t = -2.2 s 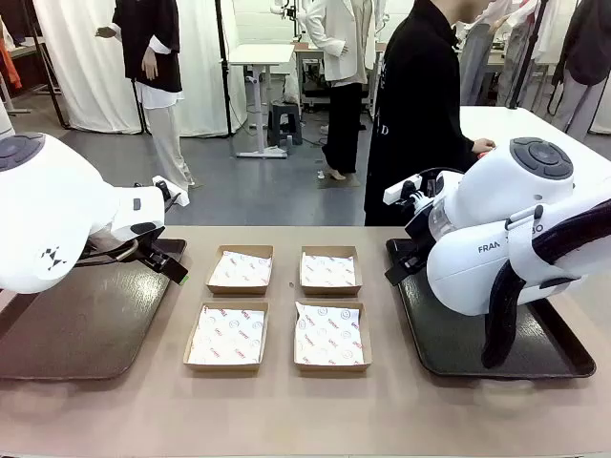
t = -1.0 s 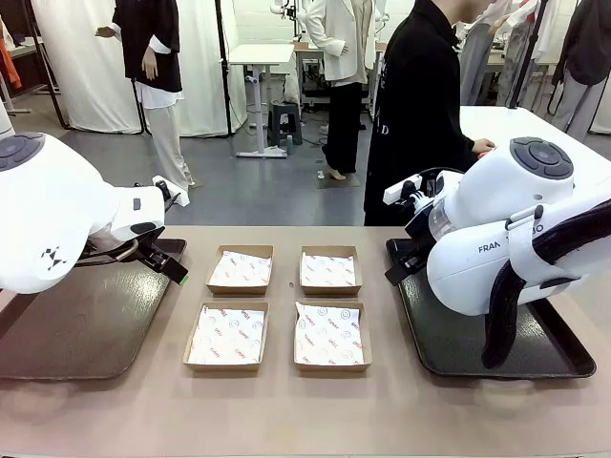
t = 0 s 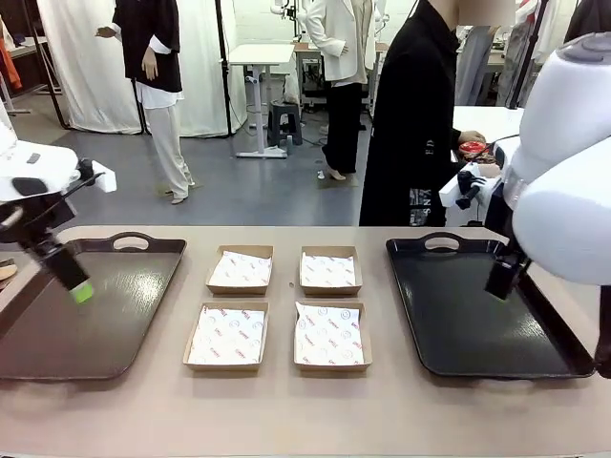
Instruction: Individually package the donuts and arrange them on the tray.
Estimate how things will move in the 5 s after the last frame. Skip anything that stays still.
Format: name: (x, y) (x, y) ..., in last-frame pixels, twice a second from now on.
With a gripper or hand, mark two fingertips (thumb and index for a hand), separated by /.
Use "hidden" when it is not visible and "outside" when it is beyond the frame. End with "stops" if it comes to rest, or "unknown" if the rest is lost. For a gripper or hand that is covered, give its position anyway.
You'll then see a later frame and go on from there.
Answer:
yellow frosted donut: hidden hidden (419, 160) (355, 154) (295, 154) (268, 165) (264, 174) (248, 182) (246, 183) (249, 182) (261, 182)
chocolate frosted donut: (482, 160) (443, 154) (404, 148) (351, 143) (301, 142) (280, 151) (276, 157) (257, 164) (255, 165) (256, 164) (269, 163)
red frosted donut: (473, 149) (452, 147) (432, 146) (383, 145) (335, 147) (317, 155) (317, 161) (301, 168) (298, 168) (300, 166) (312, 165)
purple and white sprinkled donut: (498, 150) (475, 154) (453, 157) (391, 157) (334, 159) (311, 169) (312, 179) (299, 186) (297, 186) (299, 184) (311, 184)
small black serving tray: (482, 160) (457, 160) (432, 159) (372, 158) (313, 159) (289, 169) (287, 177) (273, 185) (271, 185) (273, 184) (286, 183)
hand on the left: (499, 171)/(496, 177) (440, 164)/(437, 170) (381, 157)/(377, 163) (318, 147)/(314, 153) (262, 145)/(258, 150) (236, 154)/(230, 158) (226, 164)/(220, 168) (205, 172)/(200, 177) (202, 173)/(197, 178) (205, 173)/(199, 178) (219, 172)/(213, 178)
hand on the right: (475, 139)/(485, 143) (470, 145)/(480, 148) (466, 151)/(475, 153) (416, 155)/(424, 159) (367, 159)/(374, 164) (351, 168)/(357, 174) (357, 175)/(362, 181) (344, 181)/(350, 186) (341, 181)/(348, 186) (343, 179)/(350, 184) (354, 177)/(361, 182)
robot's left gripper: (87, 296)/(60, 270) (75, 303)/(49, 276) (66, 270)/(52, 276) (18, 208)/(28, 252) outside outside outside stops
robot's right gripper: (527, 258)/(498, 296) (537, 261)/(509, 301) (525, 281)/(510, 297) (530, 296)/(542, 275) (577, 299)/(579, 265) (602, 302)/(603, 265) (608, 301)/(609, 264) stops

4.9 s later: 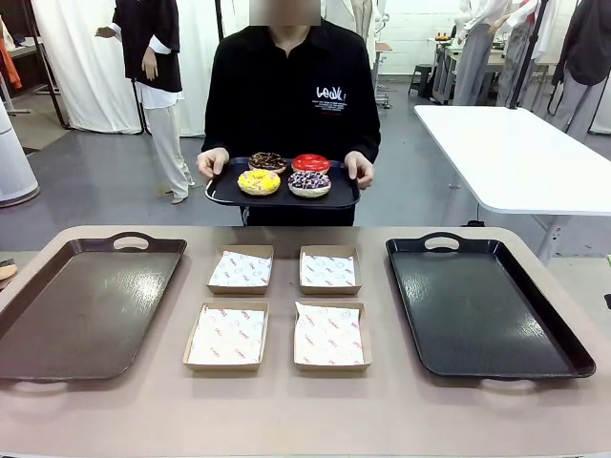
yellow frosted donut: (259, 182) (270, 180) (272, 178) stops
chocolate frosted donut: (267, 163) (278, 161) stops
red frosted donut: (310, 165) (320, 164) stops
purple and white sprinkled donut: (309, 184) (320, 183) (321, 181) stops
small black serving tray: (284, 183) (294, 181) (295, 179) stops
hand on the left: (217, 173)/(211, 178) (229, 169)/(222, 175) (230, 168)/(223, 175) (229, 168)/(222, 174) (229, 167)/(222, 173) (230, 166)/(224, 172) stops
robot's left gripper: outside outside outside outside (89, 224)/(45, 242) (169, 291)/(118, 290) (201, 305)/(153, 305) (205, 306)/(158, 307) (204, 306)/(157, 307) (210, 326)/(162, 322) (203, 336)/(192, 335)

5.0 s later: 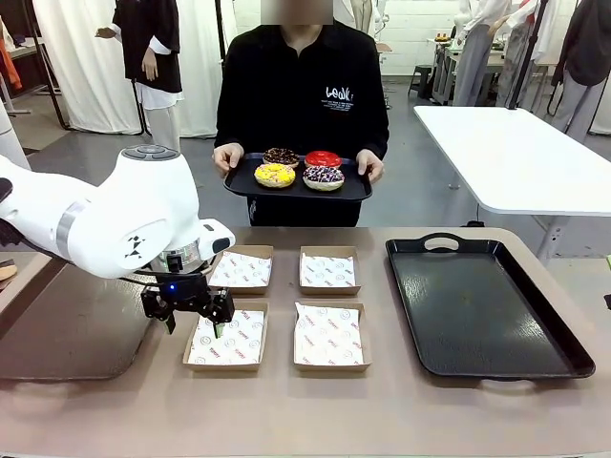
yellow frosted donut: (275, 176) (276, 174) (275, 172) (277, 169) (280, 166) (282, 168) (279, 174) (266, 195) (254, 215) (244, 232) (244, 232)
purple and white sprinkled donut: (324, 178) (324, 177) (324, 175) (325, 172) (328, 169) (330, 171) (328, 172) (331, 171) (334, 171) (335, 171) (326, 174)
paper-lined cardboard box: (227, 336) (227, 336) (227, 335) (222, 305) (219, 260) (231, 236) (236, 228) stops
hand on the left: (233, 166)/(227, 172) (234, 164)/(228, 170) (234, 162)/(228, 168) (235, 159)/(229, 165) (242, 152)/(235, 159) (269, 143)/(259, 153) (296, 161)/(290, 181) (290, 176)/(282, 193) (284, 191)/(274, 204) (269, 195)/(260, 206) (229, 167)/(229, 176)
hand on the right: (361, 174)/(369, 177) (360, 171)/(370, 177) (361, 162)/(370, 177) (361, 156)/(368, 174) (362, 154)/(369, 171) (364, 156)/(371, 173) (363, 155)/(370, 173) (364, 155)/(371, 172) (365, 155)/(372, 171) (364, 155)/(371, 171) (356, 158)/(363, 173)
robot's left gripper: (203, 336)/(192, 335) (200, 336)/(197, 336) (200, 337)/(198, 337) (195, 320)/(195, 320) (183, 253)/(182, 253) (204, 227)/(204, 227) (207, 223)/(207, 223) stops

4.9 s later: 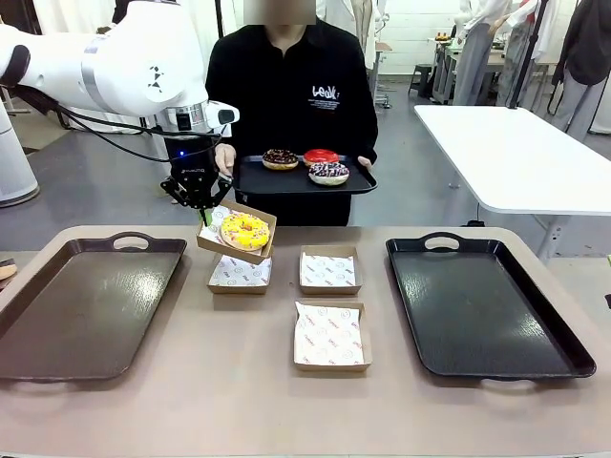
yellow frosted donut: (244, 232) (244, 232) (234, 224) (166, 243) (112, 291) (104, 298) (96, 304) (91, 306) stops
chocolate frosted donut: (280, 159) (267, 163) (265, 160) (276, 158) (290, 156) stops
red frosted donut: (321, 158) (308, 162) (306, 159) (318, 157) (331, 156) stops
purple and white sprinkled donut: (328, 174) (315, 177) (313, 173) (324, 170) (337, 169) stops
small black serving tray: (304, 175) (290, 178) (288, 175) (299, 172) (312, 171) stops
paper-lined cardboard box: (237, 232) (237, 232) (225, 223) (154, 240) (99, 287) (90, 294) (82, 301) (77, 303) stops
hand on the left: (230, 166)/(231, 177) (222, 169)/(221, 175) (219, 167)/(214, 172) (230, 164)/(225, 173) (243, 161)/(239, 171) stops
hand on the right: (359, 157)/(366, 172) (347, 162)/(354, 176) (345, 157)/(352, 172) (356, 156)/(364, 171) (370, 156)/(377, 170) (374, 157)/(378, 170) (377, 157)/(380, 171) (375, 157)/(379, 171) stops
robot's left gripper: (208, 224)/(207, 224) (208, 224)/(207, 224) (197, 216)/(196, 216) (122, 229)/(121, 229) (58, 284)/(57, 284) (47, 292)/(47, 292) (47, 292)/(47, 292) (43, 285)/(42, 285) (37, 301)/(36, 301) stops
robot's right gripper: (608, 302)/(609, 264) (608, 302)/(609, 264) (583, 287)/(578, 253) (501, 270)/(475, 246) (446, 266)/(407, 254) (444, 271)/(402, 263) (443, 271)/(401, 262) (435, 285)/(388, 281) (401, 317)/(350, 315) (397, 332)/(348, 328) (397, 334)/(348, 329)

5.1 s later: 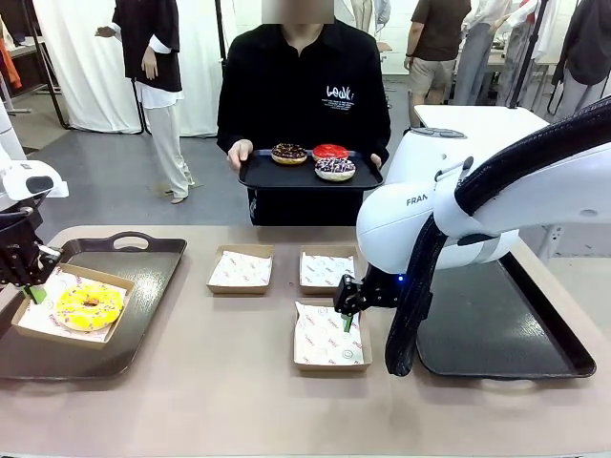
yellow frosted donut: (89, 308) (94, 309) (103, 310) (107, 321) (109, 324) stops
paper-lined cardboard box: (74, 305) (80, 306) (90, 307) (94, 319) (96, 323) (97, 329) stops
paper-lined cardboard box: (331, 336) (331, 336) (331, 336) (331, 336) (331, 336) (331, 336) (329, 333) (326, 326) (331, 270) (334, 218) (330, 202)
hand on the left: (243, 158)/(239, 169) (243, 158)/(239, 169) (243, 157)/(239, 168) (244, 158)/(239, 168) (245, 156)/(240, 167) (245, 156)/(240, 167) (244, 157)/(238, 167) (244, 156)/(238, 167) (246, 155)/(236, 167) (248, 156)/(236, 166) (268, 155)/(258, 164)
robot's left gripper: (39, 300)/(38, 300) (47, 302)/(47, 302) (56, 302)/(56, 302) (62, 313)/(61, 313) (72, 317)/(57, 316) (84, 316)/(45, 313) (86, 312)/(43, 309) (93, 299)/(43, 303) (36, 240)/(4, 280) outside outside
robot's right gripper: (397, 334)/(348, 329) (399, 336)/(350, 332) (391, 339)/(344, 334) (389, 341)/(342, 336) (383, 342)/(347, 338) (373, 342)/(353, 340) (364, 340)/(361, 340) (360, 331)/(360, 331) (365, 280)/(364, 279) (377, 214)/(376, 214) (358, 196)/(357, 196)

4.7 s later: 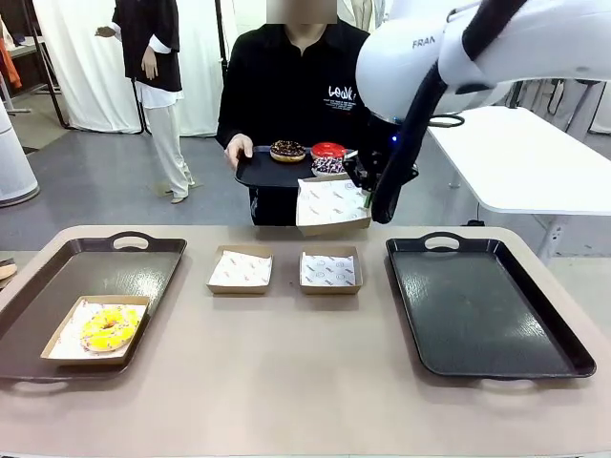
chocolate frosted donut: (287, 152) (288, 153) (288, 156) (284, 140) (306, 174) (326, 206) (326, 207) (327, 207) (338, 211) (366, 226) (403, 253)
red frosted donut: (328, 152) (328, 153) (328, 156) (327, 155) (329, 154) (331, 154) (327, 157) (315, 159) (302, 158) (303, 157) (313, 157)
purple and white sprinkled donut: (330, 168) (331, 169) (331, 172) (329, 171) (332, 169) (336, 170) (331, 173) (318, 175) (305, 174) (306, 173) (316, 173)
small black serving tray: (306, 169) (307, 170) (307, 174) (305, 172) (308, 172) (312, 174) (306, 176) (293, 177) (280, 176) (281, 175) (292, 174)
paper-lined cardboard box: (333, 204) (328, 200) (324, 199) (329, 208) (329, 208) (329, 210) (329, 210) (329, 210) (342, 213) (370, 227) (409, 253)
hand on the left: (249, 156)/(237, 166) (280, 154)/(272, 163) (305, 156)/(300, 163) (305, 135)/(298, 145) (321, 160)/(327, 173) (347, 191)/(345, 213) (280, 177)/(275, 192) (232, 167)/(223, 177) (219, 166)/(209, 174) (220, 165)/(209, 173) (231, 163)/(219, 172)
robot's left gripper: outside outside outside outside outside outside outside outside outside (2, 181)/outside (124, 165)/(98, 188)
robot's right gripper: (367, 205)/(367, 205) (358, 194)/(358, 194) (356, 201)/(355, 201) (362, 205)/(361, 205) (362, 205)/(361, 205) (362, 205)/(361, 205) (362, 205)/(361, 205) (362, 205)/(361, 205) (363, 205)/(362, 205) (424, 219)/(423, 219) (504, 274)/(503, 274)

